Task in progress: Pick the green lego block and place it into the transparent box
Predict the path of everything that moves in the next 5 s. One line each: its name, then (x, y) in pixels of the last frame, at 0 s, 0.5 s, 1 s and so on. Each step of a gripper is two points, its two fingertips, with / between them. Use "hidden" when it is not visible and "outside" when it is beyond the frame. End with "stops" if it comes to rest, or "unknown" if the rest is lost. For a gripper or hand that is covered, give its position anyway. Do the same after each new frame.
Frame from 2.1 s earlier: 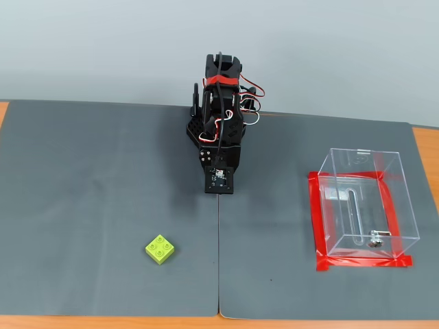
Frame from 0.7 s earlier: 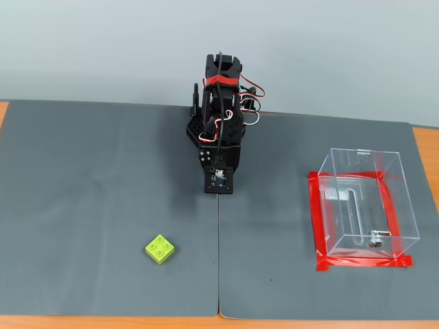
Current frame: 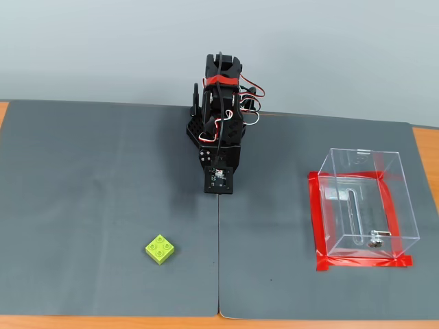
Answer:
gripper: (216, 194)/(216, 194) (200, 201)/(200, 201) (196, 190)/(196, 190) (198, 170)/(198, 170) (156, 200)/(156, 200) (149, 222)/(147, 222) (171, 244)/(154, 237) (163, 250)/(148, 242) (164, 254)/(148, 247) (168, 259)/(152, 252) (168, 259)/(153, 252)

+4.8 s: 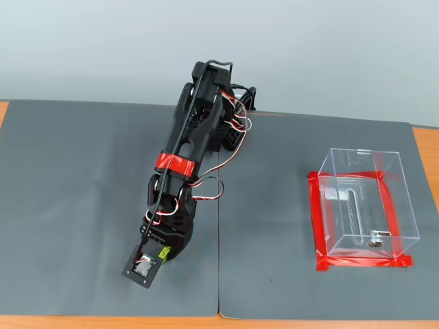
green lego block: (159, 250) (157, 250) (160, 249) (187, 239) (227, 222) (295, 193) (342, 164) (368, 163) (365, 181) (351, 198) (342, 208)
gripper: (168, 259)/(152, 252) (167, 259)/(155, 253) (168, 256)/(156, 251) (179, 253)/(165, 248) (227, 236)/(211, 235) (303, 197)/(289, 202) (359, 158)/(352, 167) (374, 164)/(369, 174) (377, 179)/(373, 189) (383, 170)/(378, 185) (383, 170)/(378, 185)

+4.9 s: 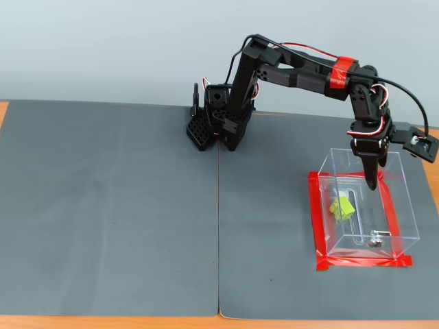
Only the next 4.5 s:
gripper: (383, 170)/(378, 185) (383, 170)/(380, 178) (376, 175)/(373, 180) (352, 173)/(352, 173) (292, 148)/(292, 148) (255, 121)/(255, 121) (246, 157)/(245, 157) (238, 192)/(238, 192) (213, 214)/(213, 214) (221, 199)/(221, 199)

